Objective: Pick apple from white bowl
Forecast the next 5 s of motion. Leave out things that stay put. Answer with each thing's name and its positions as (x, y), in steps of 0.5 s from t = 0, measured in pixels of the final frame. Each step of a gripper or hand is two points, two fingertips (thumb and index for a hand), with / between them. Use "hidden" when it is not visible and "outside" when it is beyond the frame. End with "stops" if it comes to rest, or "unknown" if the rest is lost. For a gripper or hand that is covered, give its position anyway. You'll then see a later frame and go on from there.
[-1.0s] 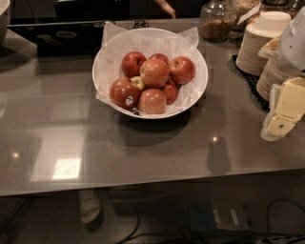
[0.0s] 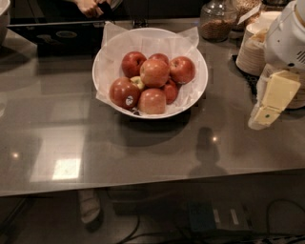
robot gripper with yellow fingers: (252, 126)/(248, 41) (238, 120)/(232, 40) (224, 114)/(216, 39) (215, 106)/(209, 34) (206, 97)/(201, 28) (198, 90)/(194, 27) (193, 85)/(186, 35) (189, 85)/(182, 36) (182, 85)/(179, 38) (180, 89)/(179, 44) (179, 92)/(179, 51)
human hand: (102, 13)/(97, 17) (106, 14)/(101, 17) (110, 14)/(105, 18) outside outside outside outside outside outside outside outside

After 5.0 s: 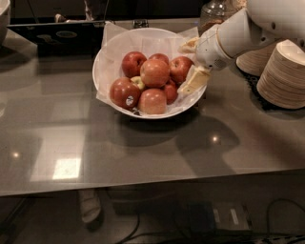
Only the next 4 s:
red apple: (182, 70) (182, 70) (182, 69) (182, 69) (182, 68) (182, 66) (184, 61) (184, 53) (181, 43)
robot gripper with yellow fingers: (179, 92)/(179, 51) (177, 91)/(178, 52) (175, 84)/(177, 55) (175, 84)/(177, 55) (176, 83)/(177, 54) (178, 81)/(178, 52) (180, 78)/(179, 47) (180, 71)/(177, 38) (177, 62)/(173, 28)

